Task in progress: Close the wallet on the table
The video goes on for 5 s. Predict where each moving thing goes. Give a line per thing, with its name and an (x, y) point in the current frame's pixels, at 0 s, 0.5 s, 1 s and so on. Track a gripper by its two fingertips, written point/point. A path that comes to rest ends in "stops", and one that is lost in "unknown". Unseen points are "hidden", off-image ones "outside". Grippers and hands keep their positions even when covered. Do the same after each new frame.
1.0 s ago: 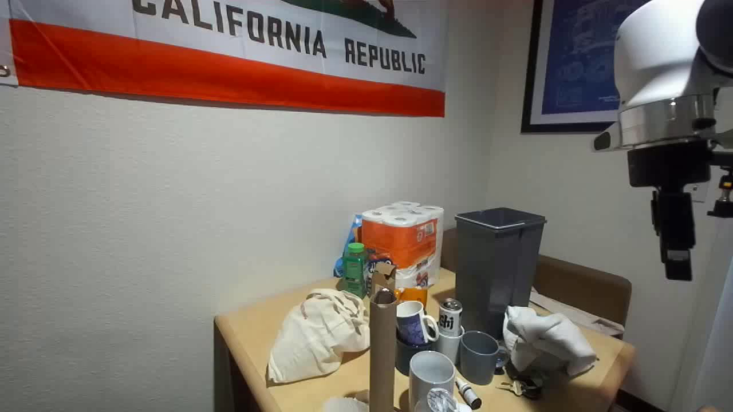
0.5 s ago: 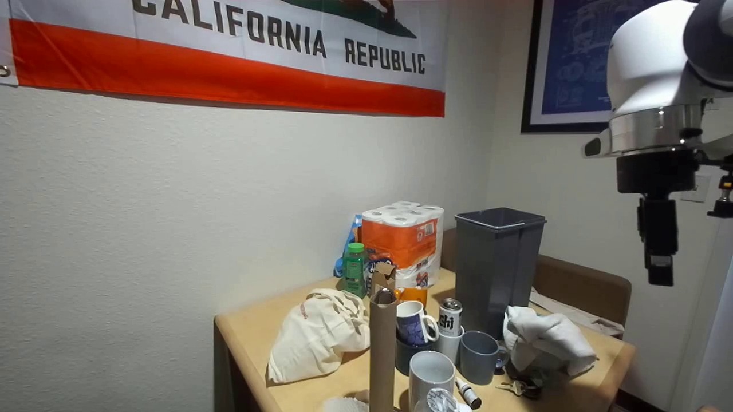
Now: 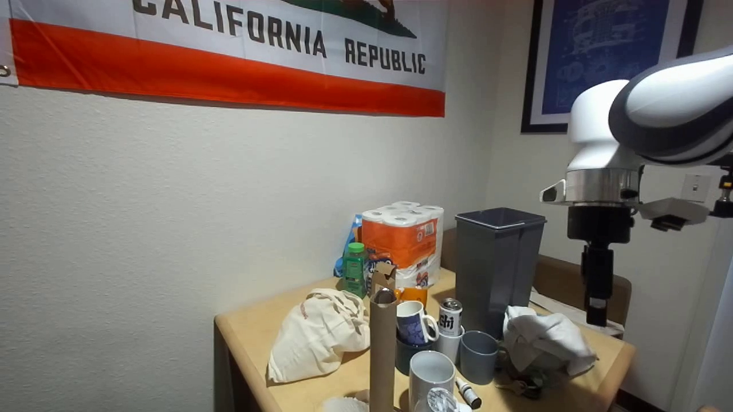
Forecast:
gripper: (590, 310)/(594, 322) (581, 356)/(590, 373) (581, 359)/(591, 376) (552, 397)/(561, 409) outside outside outside outside outside outside outside

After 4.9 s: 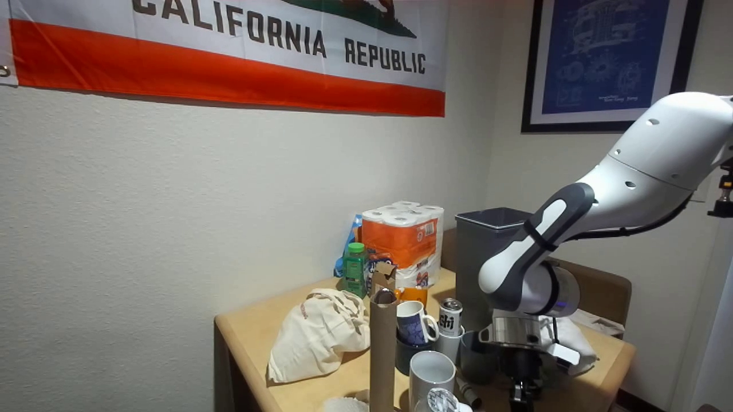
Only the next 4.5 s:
gripper: outside outside outside (515, 391)/(515, 391) (522, 401)/(522, 402) outside outside outside outside (500, 375)/(510, 393)

